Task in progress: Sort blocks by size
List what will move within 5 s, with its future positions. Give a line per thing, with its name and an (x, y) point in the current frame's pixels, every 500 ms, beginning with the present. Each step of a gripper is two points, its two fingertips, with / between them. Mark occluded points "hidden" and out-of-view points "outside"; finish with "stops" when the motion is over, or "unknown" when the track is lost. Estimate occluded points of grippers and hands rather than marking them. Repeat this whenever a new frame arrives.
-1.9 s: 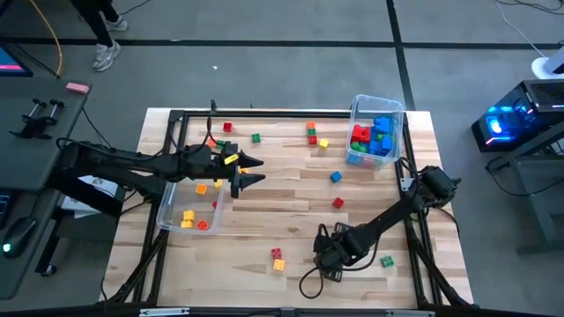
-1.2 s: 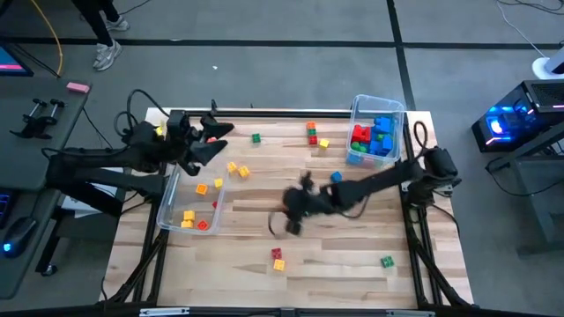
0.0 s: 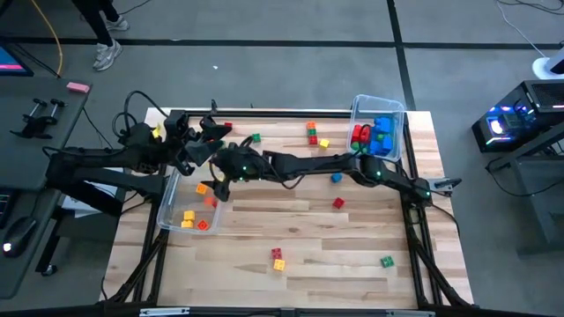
orange block: (210, 201) (202, 212) (196, 221) stops
red block: (338, 203) (338, 203) (338, 203) (338, 203) hidden hidden hidden (216, 178) (220, 180) (214, 192) (205, 200)
robot's left gripper: (231, 129)/(222, 142) (214, 121)/(203, 136) (226, 129)/(218, 143) (249, 146)/(244, 159) (274, 162)/(274, 173) (277, 166)/(278, 176) (270, 137)/(264, 147) (242, 128)/(225, 137) (220, 127)/(199, 137) (217, 122)/(195, 130) (222, 120)/(203, 131)
robot's right gripper: (201, 181)/(209, 161) (224, 178)/(227, 157) (281, 194)/(280, 174) (328, 209)/(340, 196) (330, 210)/(342, 197) (331, 214)/(341, 200) (297, 200)/(301, 193) (222, 181)/(226, 173) (213, 186)/(216, 177) (217, 185)/(223, 166) (270, 189)/(273, 169)

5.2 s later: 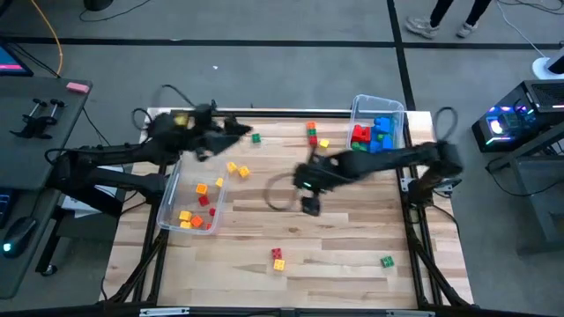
green block: (256, 138) hidden hidden hidden hidden (250, 140) (192, 175) hidden (215, 191) stops
robot's left gripper: (250, 129)/(239, 137) (247, 129)/(255, 138) (255, 130)/(259, 142) (254, 135)/(257, 146) (254, 140)/(255, 144) (251, 137)/(253, 142) (193, 175)/(196, 179) (193, 180)/(202, 193) (241, 143)/(248, 158) (246, 162)/(252, 175) (240, 166)/(247, 178)
robot's right gripper: (299, 199)/(303, 179) (311, 205)/(321, 193) (305, 202)/(316, 192) (303, 197)/(315, 189) (302, 196)/(313, 188) (304, 196)/(315, 186) stops

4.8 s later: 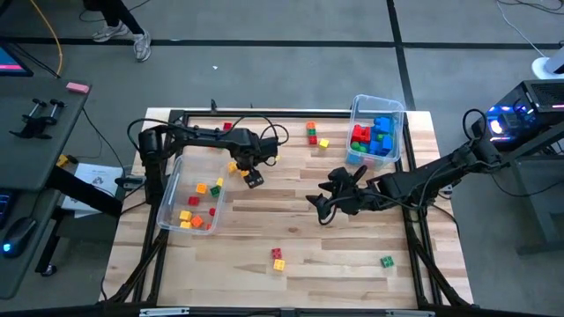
yellow block: (244, 172) (242, 173) hidden hidden hidden hidden (206, 198) stops
robot's left gripper: (244, 165)/(250, 178) (239, 167)/(246, 180) (245, 170)/(247, 175) (247, 153)/(250, 158) (193, 184)/(197, 189) (194, 180)/(205, 195) (216, 120)/(228, 135) (219, 125)/(224, 141) (216, 139)/(214, 154) (222, 141)/(216, 154) (225, 144)/(221, 155)
robot's right gripper: (306, 196)/(318, 186) (306, 195)/(318, 185) (306, 194)/(318, 184) (306, 192)/(318, 182) (306, 193)/(318, 182) (305, 195)/(317, 184) (302, 194)/(313, 184) (301, 190)/(313, 181) (302, 182)/(315, 176) stops

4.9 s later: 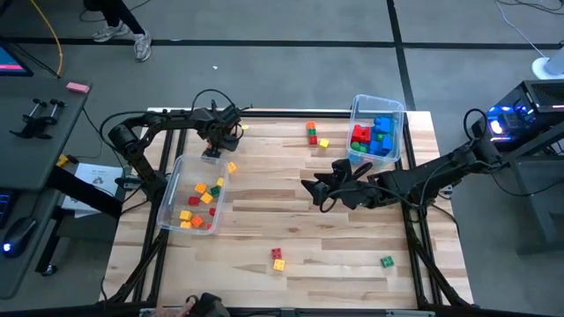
green block: hidden hidden hidden (215, 176) (197, 201) (200, 210) (203, 218) stops
orange block: hidden hidden (212, 144) hidden (212, 144) hidden hidden hidden hidden hidden (236, 119)
robot's left gripper: (226, 143)/(220, 155) (224, 148)/(223, 153) (247, 135)/(247, 141) (214, 184)/(213, 190) (198, 192)/(198, 203) (225, 136)/(229, 155) (214, 130)/(216, 145) (216, 133)/(211, 148) (217, 137)/(212, 151) (216, 141)/(215, 145) (238, 116)/(240, 121)

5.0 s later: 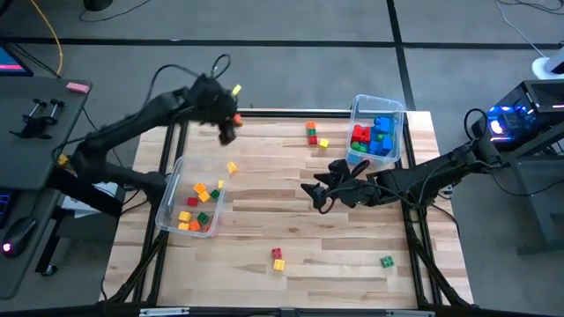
orange block: (236, 119) (203, 178) (211, 202) (208, 207) stops
red block: (277, 254) (277, 254) (277, 254) (277, 254) hidden hidden hidden hidden hidden (221, 180) hidden
robot's left gripper: (238, 116)/(240, 121) (205, 174)/(206, 180) (203, 188)/(208, 203) (237, 151)/(239, 172) (232, 128)/(241, 146) (234, 126)/(241, 145) (235, 164)/(236, 182) (231, 180)/(230, 200) (232, 169)/(228, 189) (220, 143)/(213, 171) (222, 134)/(218, 161)
robot's right gripper: (301, 184)/(313, 176) (300, 188)/(312, 179) (299, 193)/(309, 184) (277, 232)/(282, 216) (272, 250)/(287, 237) (271, 255)/(290, 253) (268, 253)/(287, 251) (271, 254)/(289, 250) (277, 248)/(285, 246) (230, 192)/(236, 187) (211, 168)/(218, 162)

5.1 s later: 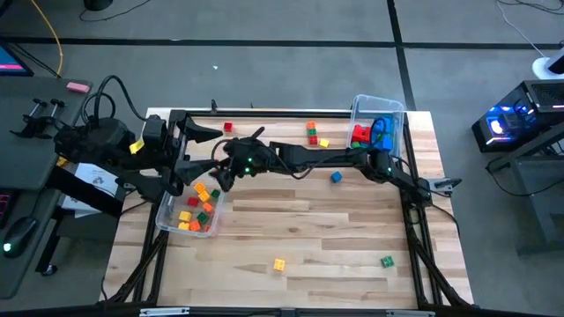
orange block: (195, 225) (195, 225) (195, 225) (195, 225) (195, 226) (200, 227) (207, 227) (214, 228) stops
red block: (192, 202) (190, 202) hidden hidden (192, 203) (197, 204) (203, 206) (209, 208) (210, 209) hidden hidden
green block: (215, 194) (216, 192) (216, 192) (216, 192) hidden hidden hidden (227, 191) stops
yellow block: (204, 196) (204, 196) (204, 196) (204, 196) hidden hidden hidden (224, 209) stops
green block: (203, 218) (203, 218) (203, 218) (203, 218) hidden hidden hidden (221, 219) stops
orange block: (208, 207) (209, 210) (209, 210) (209, 210) (210, 211) hidden hidden hidden hidden (226, 209) (226, 209)
red block: hidden (197, 206) hidden hidden (197, 208) (202, 208) (207, 207) (213, 207) stops
clear plastic bin with small blocks: (193, 196) (193, 196) (193, 196) (193, 196) (194, 197) (199, 197) (206, 198) (212, 198) stops
robot's left gripper: (222, 133)/(218, 159) (236, 130)/(236, 152) (231, 150)/(236, 172) (206, 179)/(206, 181) (214, 204)/(214, 204) (234, 204)/(234, 204) (218, 203)/(218, 203) (211, 206)/(211, 206) (210, 210)/(210, 210) (212, 211)/(212, 211) (217, 202)/(217, 202)
robot's right gripper: (209, 173)/(217, 165) (231, 181)/(235, 164) (296, 181)/(299, 165) (326, 189)/(335, 181) (325, 195)/(334, 187) (324, 196)/(332, 188) (329, 183)/(343, 174) (330, 177)/(345, 171) (327, 181)/(341, 174) (328, 181)/(336, 177) (284, 184)/(288, 179)

